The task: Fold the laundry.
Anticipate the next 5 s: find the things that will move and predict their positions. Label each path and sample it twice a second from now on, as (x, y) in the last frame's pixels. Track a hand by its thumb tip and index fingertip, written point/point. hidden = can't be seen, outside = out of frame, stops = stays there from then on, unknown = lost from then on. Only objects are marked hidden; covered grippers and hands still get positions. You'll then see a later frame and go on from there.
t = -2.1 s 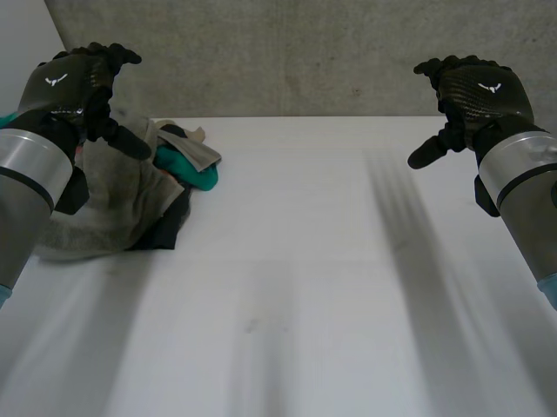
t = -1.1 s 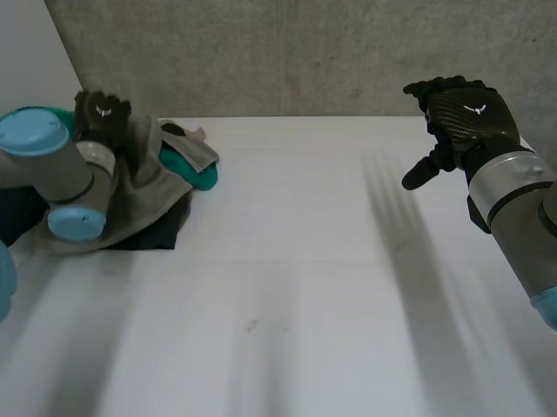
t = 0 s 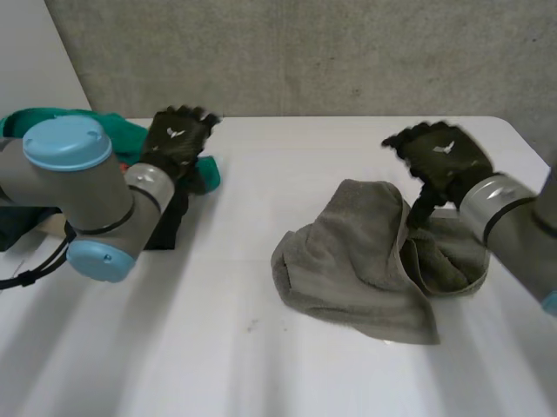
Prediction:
gray towel: (374, 262) (374, 262) (374, 262) (375, 262) (372, 245) (353, 169) (334, 93) (319, 79) (313, 156) (309, 202) (326, 222)
left robot hand: (200, 190)/(218, 119) (172, 183)/(186, 128) (189, 203)/(206, 155) (358, 296)/(396, 236) (402, 271)/(426, 243) outside outside outside outside (200, 237)/(203, 187) (199, 227)/(202, 202)
right robot hand: (413, 223)/(384, 143) (434, 231)/(402, 154) (458, 244)/(422, 170) (483, 266)/(443, 199) (475, 250)/(444, 183) (493, 157)/(471, 113) (511, 64)/(499, 44) (511, 59)/(502, 49) (483, 186)/(470, 168) (468, 264)/(452, 240) (500, 272)/(468, 245)

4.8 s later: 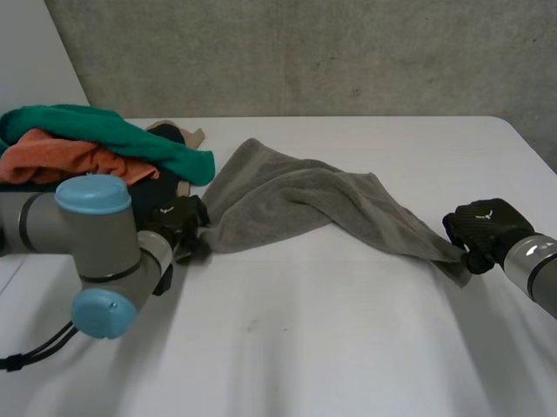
gray towel: (309, 202) (352, 252) (349, 248) (346, 256) (343, 262) (335, 239) (348, 149) (329, 131) (309, 211) (318, 222) (318, 222)
left robot hand: (202, 246)/(207, 222) (195, 200)/(195, 174) (209, 159)/(215, 127) (204, 168)/(212, 135) (194, 186)/(202, 154) (181, 175)/(191, 146) (173, 87)/(179, 60) (173, 125)/(183, 89) (181, 248)/(194, 219) (165, 257)/(181, 222) (163, 254)/(178, 217)
right robot hand: (471, 267)/(453, 242) (544, 280)/(491, 250) (379, 247)/(360, 228) (355, 238)/(331, 201) (364, 230)/(331, 173) (363, 189)/(348, 163) (464, 76)/(454, 54) (471, 116)/(456, 92) (425, 253)/(409, 228) (452, 254)/(427, 195) (459, 234)/(423, 191)

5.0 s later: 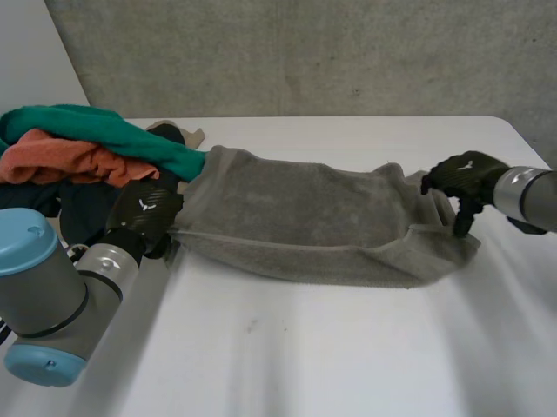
gray towel: (318, 222) (319, 220) (321, 217) (329, 220) (346, 239) (351, 247) (349, 248) (345, 263) (348, 235) (351, 229) (367, 234)
left robot hand: (163, 254)/(178, 217) (162, 255)/(176, 218) (155, 260)/(169, 226) (158, 250)/(171, 220) (188, 207)/(202, 181) (188, 227)/(204, 202) (169, 290)/(187, 263) (161, 315)/(181, 291) (209, 194)/(225, 168) (215, 184)/(241, 135) (203, 211)/(232, 148)
right robot hand: (459, 234)/(423, 191) (451, 216)/(424, 186) (474, 218)/(456, 196) (520, 232)/(505, 211) (532, 220)/(512, 196) (542, 230)/(523, 204) (551, 256)/(537, 229) (550, 273)/(539, 246) (522, 216)/(503, 176) (522, 212)/(507, 150) (551, 238)/(547, 200)

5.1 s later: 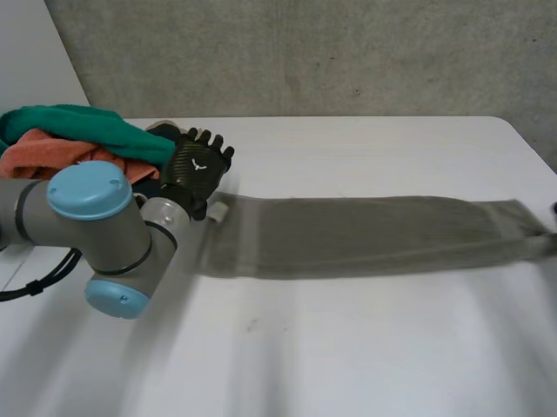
gray towel: (370, 235) (356, 240) (343, 244) (330, 245) (317, 245) (309, 247) (305, 249) (320, 239) (392, 212) (505, 182) (529, 179)
left robot hand: (200, 216)/(231, 150) (197, 220)/(228, 147) (209, 224)/(238, 146) (243, 228)/(266, 148) (277, 231)/(294, 150) (276, 257)/(292, 179) (285, 243)/(321, 165) (318, 237)/(379, 155) (321, 237)/(384, 152) (334, 233)/(401, 145) (285, 210)/(341, 120)
right robot hand: (555, 243)/(554, 210) (383, 258)/(369, 223) (289, 265)/(269, 223) (315, 260)/(295, 204) (340, 255)/(321, 185) (358, 267)/(337, 197) (361, 280)/(341, 210) (356, 267)/(345, 209) (376, 222)/(372, 184) outside outside

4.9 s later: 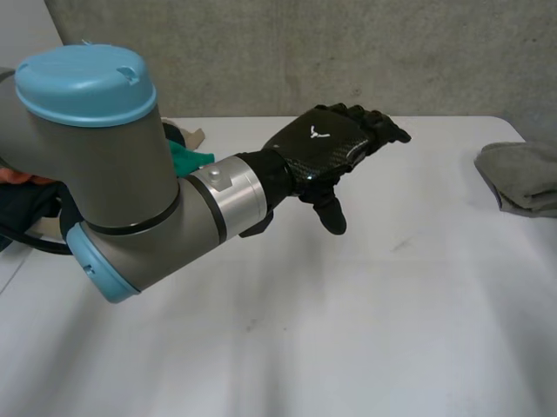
green towel: (104, 139) (104, 139) (113, 132) (228, 211) (314, 271) (318, 255) (346, 176) (319, 108) (326, 195) (324, 216) (325, 225)
left robot hand: (339, 231)/(408, 139) (67, 123)/(72, 43) (66, 97)/(70, 74) (186, 177)/(198, 149) (276, 232)/(294, 200) (265, 202)/(278, 168) (227, 134)/(227, 105) (209, 76)/(218, 49) (213, 228)/(227, 194) (201, 237)/(216, 199) (199, 247)/(217, 205)
right robot hand: outside (467, 235)/(435, 160) (458, 267)/(425, 193) (469, 253)/(442, 176) (446, 257)/(427, 183) (364, 281)/(358, 229) (469, 160)/(447, 126) (469, 77)/(455, 43) (417, 197)/(400, 169) (442, 219)/(425, 191) (448, 232)/(431, 204)

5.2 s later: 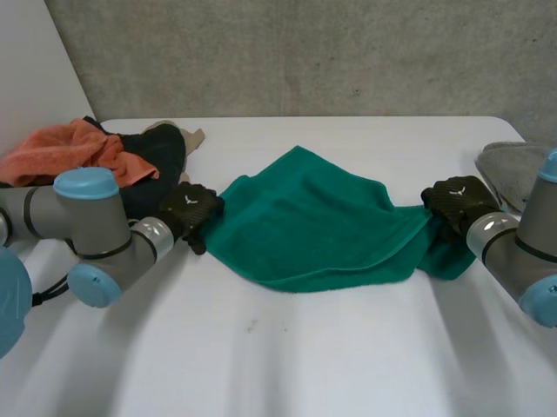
green towel: (326, 226) (329, 226) (335, 215) (344, 150) (316, 108) (317, 227) (325, 233) (333, 239) (335, 241) (330, 219) (318, 165)
left robot hand: (200, 251)/(221, 208) (211, 222)/(228, 189) (199, 196)/(210, 174) (134, 123)/(146, 105) (135, 100)/(146, 83) (163, 234)/(169, 207) (163, 234)/(163, 207) (162, 234)/(156, 207) (161, 234)/(154, 208) (138, 199)/(133, 172) (80, 110)/(79, 80)
right robot hand: (446, 235)/(428, 207) (442, 242)/(425, 214) (458, 208)/(440, 184) (500, 141)/(480, 116) (471, 105)/(460, 84) (434, 241)/(417, 208) (459, 258)/(441, 212) (484, 275)/(465, 216) (474, 289)/(458, 239) (463, 297)/(449, 256) outside

